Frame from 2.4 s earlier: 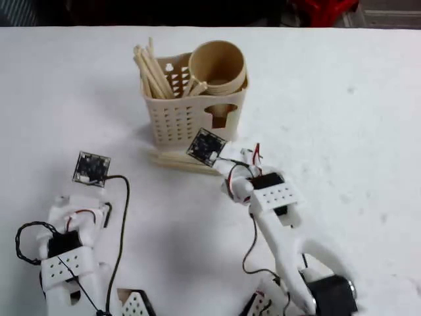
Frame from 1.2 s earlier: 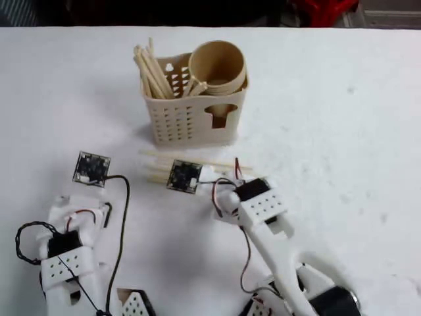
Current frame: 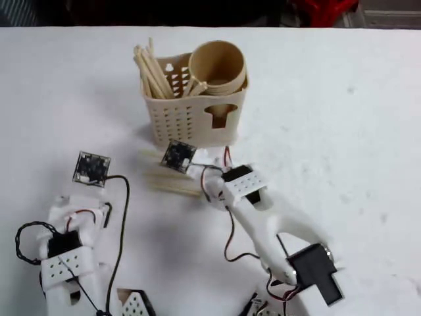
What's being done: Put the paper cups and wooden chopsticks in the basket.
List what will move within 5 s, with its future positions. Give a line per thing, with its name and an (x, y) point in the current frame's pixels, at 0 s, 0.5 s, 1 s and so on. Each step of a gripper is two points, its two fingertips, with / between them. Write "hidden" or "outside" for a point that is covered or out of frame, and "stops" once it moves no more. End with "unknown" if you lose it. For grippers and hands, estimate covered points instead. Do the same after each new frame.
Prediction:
wooden chopstick: (205, 194) (203, 195) (201, 199) (203, 194) (203, 171) (179, 98) (161, 53) (168, 82) (176, 104) stops
right gripper: (212, 194)/(216, 180) (201, 199)/(205, 184) (193, 200)/(195, 191) (192, 193)/(194, 188) (192, 170)/(195, 164) (172, 94)/(179, 90) (146, 30)/(159, 27) (157, 37)/(174, 31) (176, 84)/(193, 74) (196, 185)/(203, 170) (203, 193)/(208, 176)

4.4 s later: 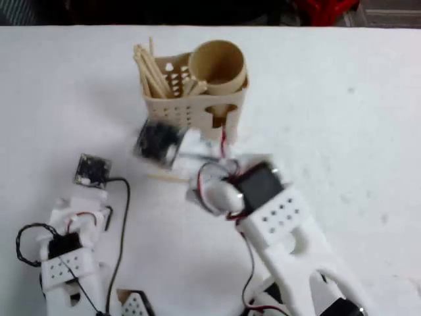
wooden chopstick: (210, 174) (210, 174) (210, 175) (211, 188) (208, 202) (208, 201) (203, 178) (177, 94) (150, 45) (159, 74) (164, 92)
wooden chopstick: (202, 182) (202, 182) (204, 184) (208, 198) (202, 208) stops
right gripper: (195, 183)/(203, 169) (201, 194)/(206, 176) (209, 188)/(214, 173) (212, 197)/(214, 183) (206, 202)/(208, 189) (199, 204)/(200, 196) (194, 179)/(197, 174) (166, 89)/(172, 84) (125, 21)/(132, 17) (160, 70)/(172, 61) (212, 132)/(225, 119)

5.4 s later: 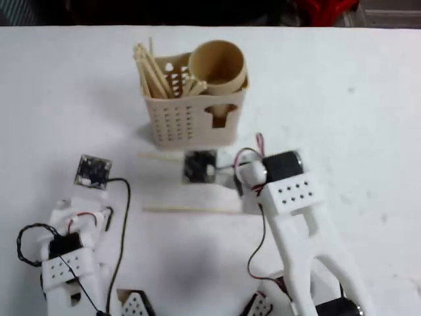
wooden chopstick: (195, 163) (195, 163) (196, 165) (195, 180) (195, 192) (200, 191) (199, 188) (190, 160) (180, 131) (151, 59) (141, 43)
right gripper: (241, 192)/(241, 175) (239, 184)/(240, 168) (236, 180)/(237, 167) (236, 190)/(237, 182) (240, 203)/(241, 191) (228, 203)/(230, 187) (185, 191)/(187, 183) (178, 161)/(182, 154) (171, 131)/(176, 125) (141, 53)/(148, 47) (113, 20)/(122, 15)

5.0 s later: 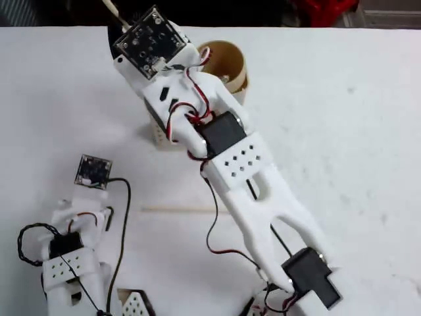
wooden chopstick: (141, 43) (155, 51) (166, 80) (176, 103) (176, 103) (176, 103) (176, 103) (176, 103) hidden hidden (176, 103)
wooden chopstick: (201, 211) (201, 211) (201, 211) (201, 211) (200, 211) (201, 210) hidden (191, 65) (174, 49) (162, 55) (163, 86)
right gripper: (113, 20)/(122, 15) (148, 47)/(156, 44) (167, 100)/(177, 92) (181, 171)/(192, 158) (185, 198)/(192, 185) (188, 211)/(191, 202) (192, 186)/(195, 181) (191, 114)/(197, 109) (163, 34)/(170, 30) (144, 13)/(156, 10) (172, 45)/(187, 38)

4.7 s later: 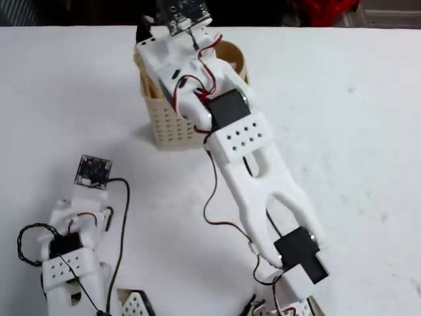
wooden chopstick: hidden (176, 105) (176, 105) (182, 104) (184, 103) (176, 105) (176, 106) (176, 117) (172, 135) (159, 147) (165, 137)
wooden chopstick: (164, 92) (164, 92) (164, 92) (171, 90) (174, 87) (166, 90) (166, 91) (165, 101) (162, 120) (151, 136) (159, 129)
wooden chopstick: hidden (176, 103) (176, 103) (180, 102) (180, 97) (172, 103) (172, 105) (173, 115) (169, 134) (156, 146) (163, 136)
wooden chopstick: (162, 66) (164, 100) (164, 100) (171, 96) (173, 92) (166, 93) (166, 95) (165, 105) (161, 124) (151, 139) (158, 131)
beige plastic basket: (194, 102) (194, 102) (194, 102) (201, 101) (203, 99) (196, 99) (196, 100) (196, 106) (191, 118) (178, 128) (187, 116)
stack of brown paper cups: (218, 74) hidden (218, 74) (228, 74) (232, 73) (220, 72) (220, 74) (220, 87) (217, 111) (204, 120) (214, 107)
right gripper: (143, 17)/(158, 14) (191, 63)/(206, 54) (222, 82)/(240, 74) (229, 79)/(247, 74) (234, 75)/(250, 71) (234, 71)/(250, 68) (234, 82)/(250, 79) (233, 94)/(249, 91) (237, 106)/(249, 104) (224, 111)/(237, 108) (227, 93)/(239, 90)

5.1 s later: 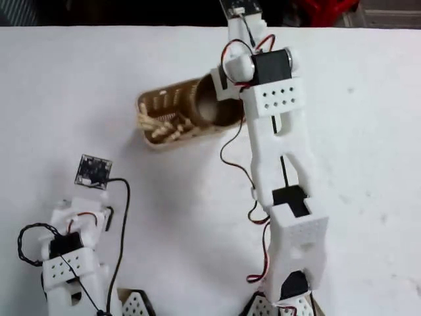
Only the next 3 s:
wooden chopstick: (168, 134) (166, 107) (167, 102) stops
wooden chopstick: (161, 126) (153, 102) (152, 96) stops
wooden chopstick: (165, 132) (160, 107) (162, 100) stops
wooden chopstick: (160, 128) (152, 104) (150, 98) stops
beige plastic basket: (189, 113) (186, 102) (184, 99) stops
stack of brown paper cups: (217, 103) (209, 75) (206, 69) stops
left gripper: (91, 216)/(99, 217) (91, 216)/(99, 217) (91, 216)/(99, 217) (88, 209)/(96, 211) (83, 201)/(91, 203) (80, 205)/(88, 206) (88, 212)/(96, 213)
right gripper: (228, 88)/(241, 85) (224, 76)/(238, 73) (230, 92)/(244, 88) (254, 147)/(265, 142) (279, 208)/(287, 204) (282, 222)/(289, 218) (278, 226)/(285, 222)

